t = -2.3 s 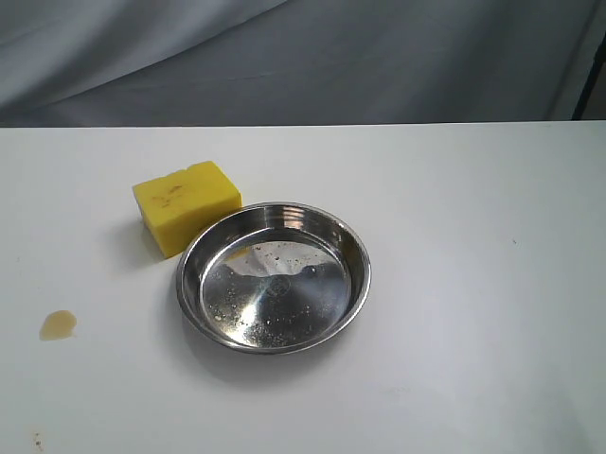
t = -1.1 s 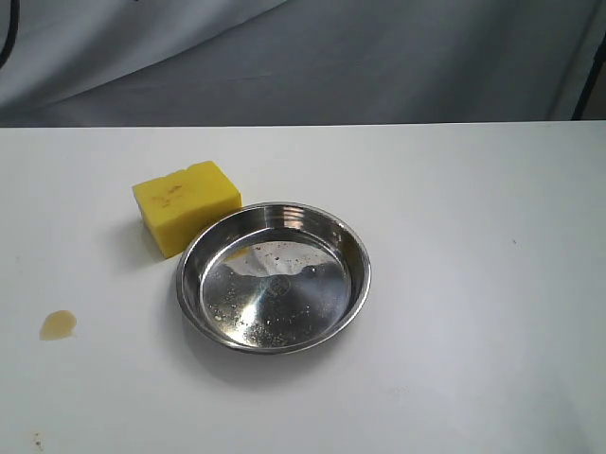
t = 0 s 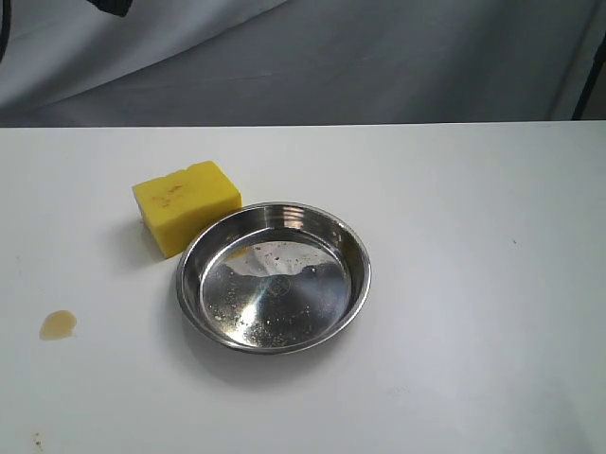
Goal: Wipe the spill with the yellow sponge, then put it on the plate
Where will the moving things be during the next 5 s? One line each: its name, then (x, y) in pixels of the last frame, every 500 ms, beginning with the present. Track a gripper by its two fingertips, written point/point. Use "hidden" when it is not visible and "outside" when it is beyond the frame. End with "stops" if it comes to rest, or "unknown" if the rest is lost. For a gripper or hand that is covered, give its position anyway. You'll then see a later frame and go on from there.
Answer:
yellow sponge: (187, 207) (187, 207) (187, 207) (187, 207) (187, 207) (186, 207) (181, 208) (150, 208) (116, 239) (90, 288) (69, 311)
robot's left gripper: outside (159, 43)/(159, 43) (141, 107)/(191, 155) (147, 112)/(201, 160) (159, 152)/(214, 190) (166, 182)/(218, 217) (181, 200)/(189, 205) (153, 200)/(161, 205) (120, 218)/(129, 225) (96, 270)/(104, 277) (65, 301)/(74, 307)

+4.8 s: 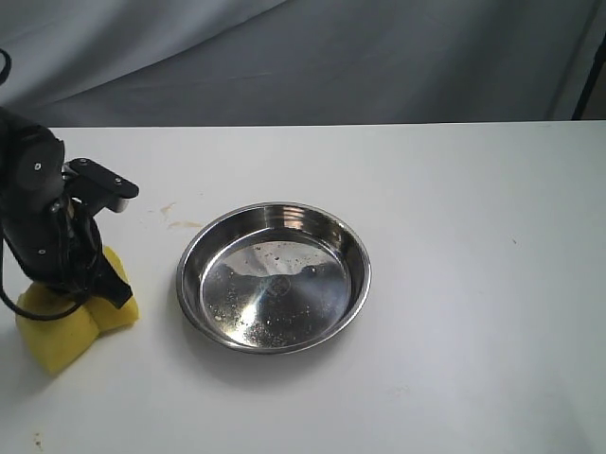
yellow sponge: (75, 312) (58, 309) (61, 283) (100, 228) (194, 202) (194, 211) (97, 244) (45, 262) (77, 289) (88, 305) (69, 305)
robot's left gripper: (76, 291)/(85, 297) (37, 311)/(48, 315) (58, 282)/(67, 285) (97, 221)/(105, 223) (208, 210)/(213, 213) (199, 236)/(205, 240) (102, 256)/(109, 258) (27, 278)/(36, 278) (95, 309)/(100, 315) (97, 323)/(102, 330) (59, 317)/(68, 317)

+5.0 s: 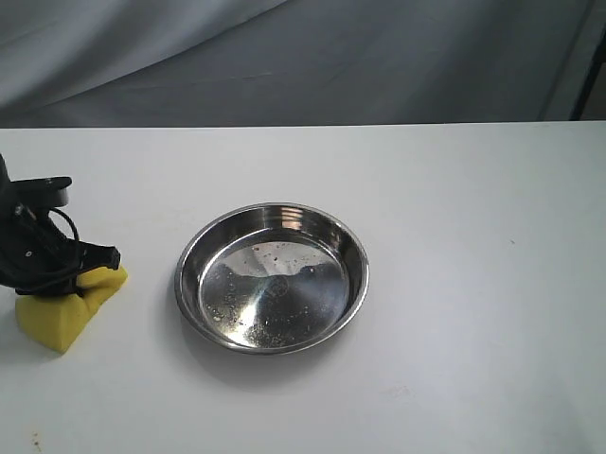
yellow sponge: (68, 305) (81, 313) (48, 374) (8, 376) (36, 307) (97, 248) (166, 234) (133, 266) hidden hidden hidden
robot's left gripper: (58, 317)/(66, 317) (86, 320)/(93, 323) (84, 398)/(91, 402) outside (43, 258)/(50, 258) (102, 242)/(108, 243) (186, 225)/(191, 227) (140, 258)/(146, 261) (14, 316)/(19, 322) outside outside

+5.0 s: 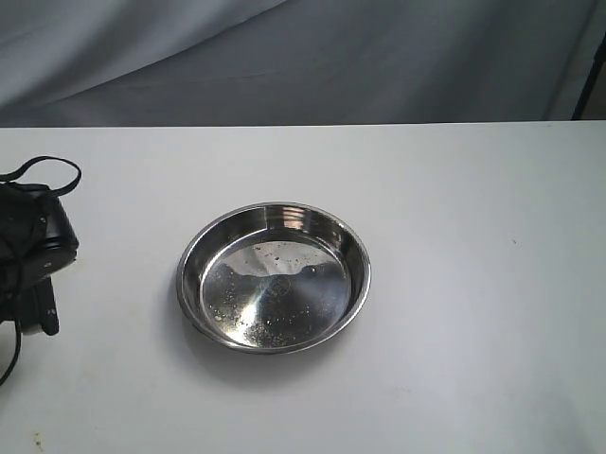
yellow sponge: hidden hidden (76, 352) hidden hidden hidden (17, 263) (36, 284) (59, 310) (130, 342) (87, 374)
round steel plate: (274, 277) (274, 277) (274, 277) (274, 277) (274, 277) (274, 277) (274, 277) (293, 275) (317, 272) stops
robot's left gripper: outside outside (57, 359)/(52, 368) (192, 382)/(186, 391) (54, 373)/(49, 381) outside (20, 270)/(19, 277) (130, 268)/(127, 275) (87, 324)/(83, 332) (167, 378)/(161, 386) (122, 407)/(117, 416)

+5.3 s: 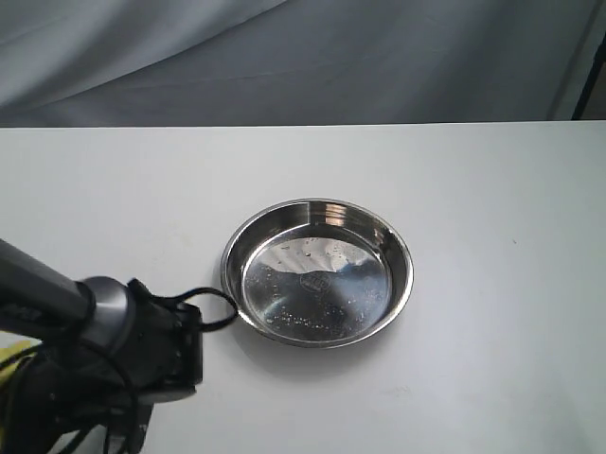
yellow sponge: (14, 393) hidden (37, 355) (206, 304) (189, 225) (227, 276) (237, 334) (228, 346) (207, 329) (157, 324) (86, 327)
round steel plate: (317, 272) (317, 272) (320, 272) (337, 266) (341, 265) (341, 265) (341, 265) (343, 263) (345, 259) stops
robot's left gripper: (7, 418)/(2, 426) outside (31, 387)/(29, 396) (241, 340)/(239, 349) (203, 188)/(205, 199) (213, 262)/(219, 268) (222, 314)/(228, 315) (252, 337)/(256, 335) (223, 324)/(227, 322) (137, 315)/(141, 312) (69, 330)/(73, 326)

